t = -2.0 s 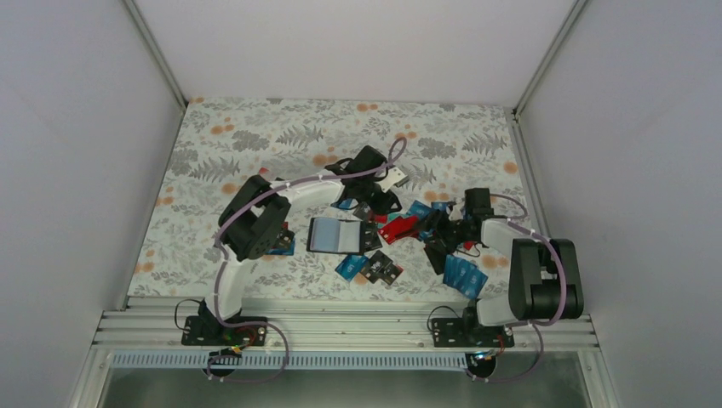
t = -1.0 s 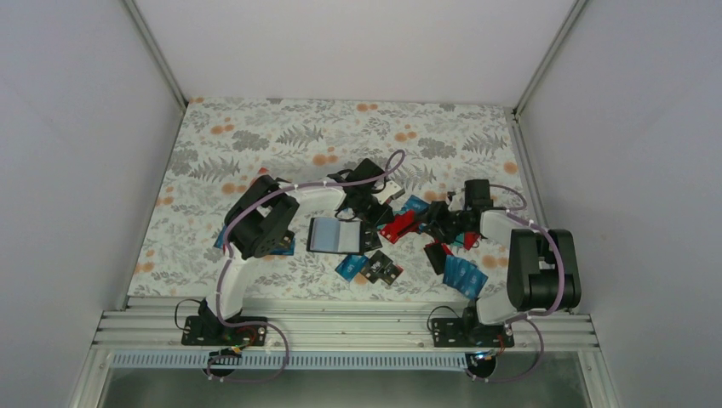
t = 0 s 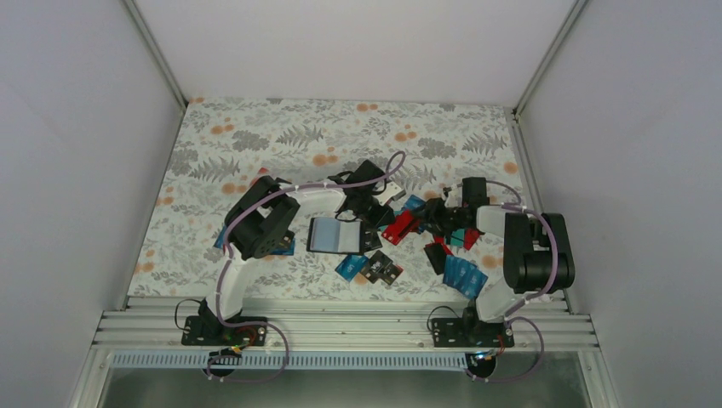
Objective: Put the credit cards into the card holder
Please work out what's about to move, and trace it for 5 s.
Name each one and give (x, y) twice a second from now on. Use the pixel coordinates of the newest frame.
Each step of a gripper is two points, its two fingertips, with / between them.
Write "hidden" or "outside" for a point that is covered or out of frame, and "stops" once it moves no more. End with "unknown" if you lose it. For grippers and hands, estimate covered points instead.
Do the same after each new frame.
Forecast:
red credit card: (404, 223) (405, 223) (405, 223) (386, 219) (354, 216) (349, 223) (344, 229) (339, 232) (336, 233) stops
robot's left gripper: (393, 221)/(394, 222) (396, 223)/(397, 225) (397, 224)/(399, 225) (378, 210)/(380, 212) (315, 222)/(317, 222) (308, 231)/(310, 231) (310, 233)/(310, 233) stops
robot's right gripper: (411, 213)/(418, 224) (407, 216)/(412, 223) (408, 221)/(409, 222) (400, 205)/(401, 205) (353, 216)/(354, 216) (347, 230)/(347, 230) (346, 231)/(346, 231) (343, 230)/(343, 230) stops

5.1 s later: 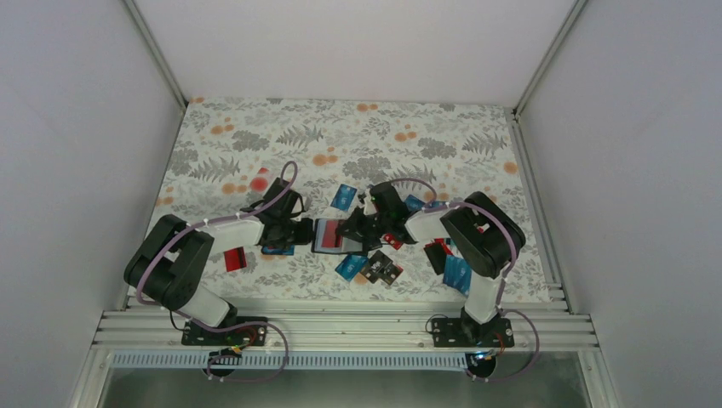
robot's left gripper: (313, 237)/(314, 237) (314, 237)/(314, 237) (313, 239)/(314, 239) (309, 243)/(310, 243) (305, 243)/(309, 242) (306, 244)/(321, 241) (317, 240)/(332, 237) (328, 226)/(340, 224) (308, 239)/(329, 236) (319, 237)/(338, 232) (335, 225)/(349, 222)
robot's right gripper: (336, 232)/(337, 232) (330, 231)/(335, 234) (329, 225)/(346, 230) (352, 224)/(375, 225) (365, 235)/(379, 233) (372, 232)/(374, 232) (368, 234)/(370, 234) (366, 235)/(368, 235) (365, 236)/(366, 236) stops

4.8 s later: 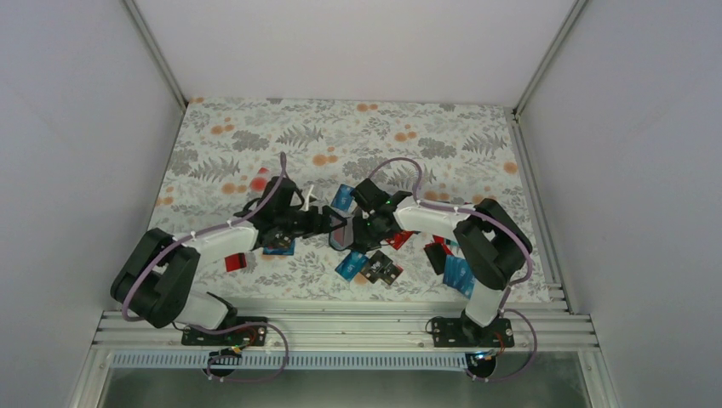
robot's left gripper: (330, 227)/(346, 222) (349, 230)/(363, 227) (361, 232)/(374, 229) (364, 220)/(378, 217) (344, 223)/(355, 222) (343, 238)/(353, 238) (350, 236)/(359, 237) stops
robot's right gripper: (360, 237)/(362, 237) (361, 237)/(362, 237) (371, 237)/(372, 237) (375, 236)/(376, 236) (375, 236)/(376, 237) (374, 236)/(376, 236) (367, 232)/(370, 232) (362, 230)/(370, 231) (365, 230)/(368, 230) (360, 228)/(369, 229) (360, 223)/(369, 224)

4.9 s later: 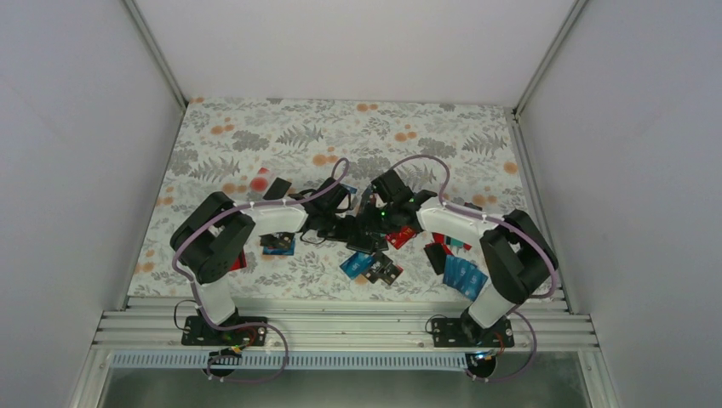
robot's right gripper: (360, 224)/(369, 225) (372, 221)/(375, 221) (372, 232)/(380, 233) (366, 231)/(377, 231) (372, 232)/(377, 232) (374, 231)/(375, 231) (369, 233)/(371, 233) (368, 231)/(369, 231) (366, 230)/(367, 230) (364, 230)/(365, 230) (366, 239)/(367, 239)

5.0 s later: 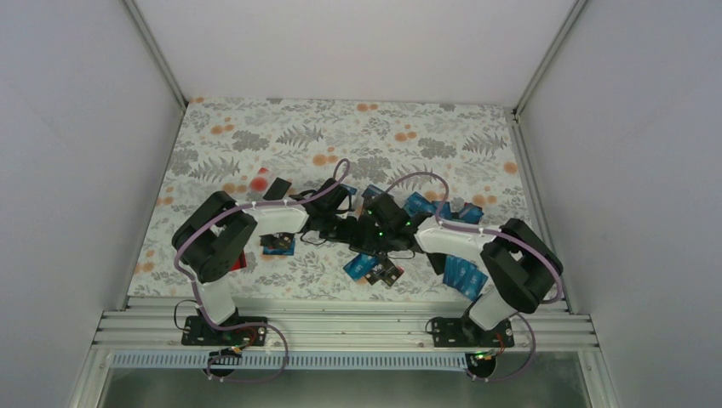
robot's left gripper: (354, 239)/(361, 239) (354, 238)/(361, 239) (346, 237)/(359, 239) (361, 232)/(372, 233) (369, 231)/(376, 232) (371, 234)/(375, 234) (373, 234)/(374, 234) stops
robot's right gripper: (367, 239)/(368, 239) (359, 237)/(366, 238) (372, 221)/(378, 222) (382, 235)/(385, 235) (382, 236)/(383, 236) (381, 236)/(382, 236) (381, 234)/(381, 234) (375, 228)/(376, 229) stops

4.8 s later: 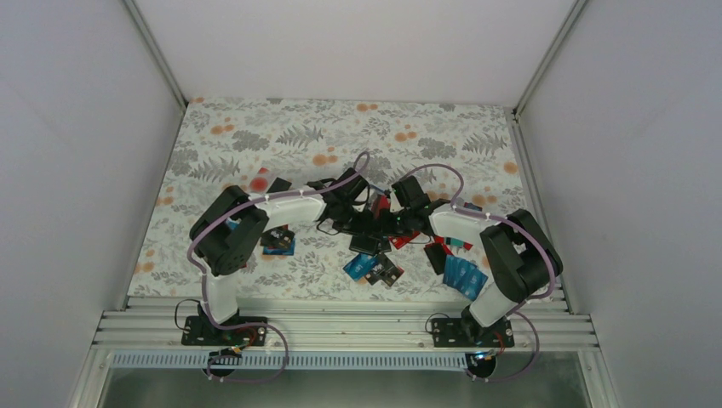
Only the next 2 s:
robot's left gripper: (369, 232)/(369, 232) (367, 231)/(367, 231) (366, 231)/(367, 232) (333, 202)/(366, 211) (278, 166)/(318, 173)
robot's right gripper: (375, 228)/(376, 228) (375, 227)/(375, 227) (374, 227)/(375, 227) (366, 187)/(394, 188) (392, 161)/(425, 160)

